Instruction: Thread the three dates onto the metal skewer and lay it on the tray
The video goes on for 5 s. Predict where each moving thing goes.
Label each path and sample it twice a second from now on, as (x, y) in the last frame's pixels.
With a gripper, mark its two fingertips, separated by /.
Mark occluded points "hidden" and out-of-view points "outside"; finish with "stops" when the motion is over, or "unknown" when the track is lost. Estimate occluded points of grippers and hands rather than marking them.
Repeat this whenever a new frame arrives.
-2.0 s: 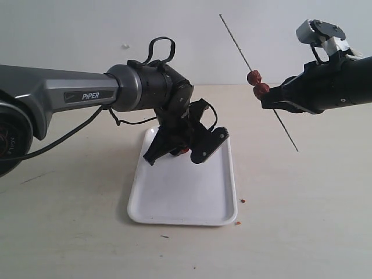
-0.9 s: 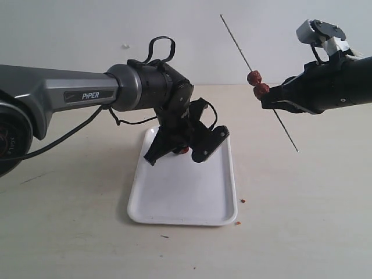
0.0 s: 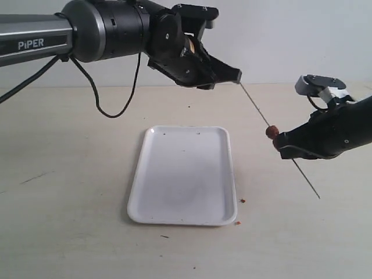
thin metal skewer: (280, 140) (257, 151) (244, 151) (242, 144) (239, 138) (238, 129) (237, 120) (230, 113) (221, 107) (214, 104) (217, 103)
red date: hidden hidden (191, 73) (193, 71) (192, 70) (191, 69) (192, 69) (194, 72) (196, 76) (197, 79) (198, 79)
red date: (272, 132) (248, 142) (235, 141) (234, 135) (232, 130) (230, 122) (230, 115) (222, 107) (212, 99) (205, 96) (207, 94)
red date: (280, 144) (257, 155) (245, 155) (243, 149) (242, 143) (240, 134) (240, 126) (231, 118) (220, 110) (213, 107) (215, 105)
robot's left gripper: (203, 82)/(215, 84) (197, 83)/(208, 77) (187, 79)/(197, 71) (189, 77)/(198, 69) (189, 76)/(199, 68) (188, 76)/(198, 68) (190, 75)/(200, 68) (194, 79)/(204, 72) (194, 84)/(205, 77) (194, 86)/(205, 79) (187, 90)/(214, 75)
robot's right gripper: (281, 153)/(282, 153) (256, 166)/(257, 166) (247, 167)/(248, 167) (245, 160)/(245, 160) (243, 154)/(244, 154) (242, 144)/(242, 144) (241, 135)/(242, 135) (233, 130)/(234, 130) (218, 118)/(219, 118) (213, 116)/(214, 116) (210, 116)/(211, 116)

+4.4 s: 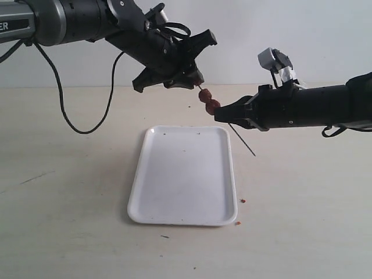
thin metal skewer: (214, 104) (216, 104) (218, 103) (222, 105) (212, 137) (201, 159) (193, 164) (188, 170) (185, 176) (186, 181) (187, 185)
red date: (197, 80) (198, 79) (198, 78) (204, 84) (199, 116) (196, 135) (192, 140) (187, 146) (185, 152) (187, 156) (188, 159)
red date: (205, 96) (207, 95) (208, 93) (215, 98) (207, 129) (198, 149) (193, 154) (188, 160) (185, 165) (184, 170) (185, 174)
red date: (213, 107) (215, 105) (217, 104) (223, 107) hidden hidden hidden hidden hidden hidden (186, 184)
robot's left gripper: (194, 85)/(205, 79) (187, 90)/(214, 75) (177, 78)/(206, 69) (149, 86)/(153, 86) (92, 62)/(93, 62) (63, 31)/(64, 31) (63, 34)/(64, 34) (63, 35)/(64, 35) (63, 38)/(63, 38) (63, 39)/(63, 39) outside
robot's right gripper: (214, 116)/(214, 116) (211, 117)/(212, 117) (213, 117)/(214, 117) (235, 108)/(236, 108) (211, 156)/(212, 156) (201, 168)/(202, 168) (186, 180)/(187, 180) (182, 182)/(183, 182) (177, 183)/(187, 185) (170, 185)/(191, 189) (240, 77)/(241, 77)

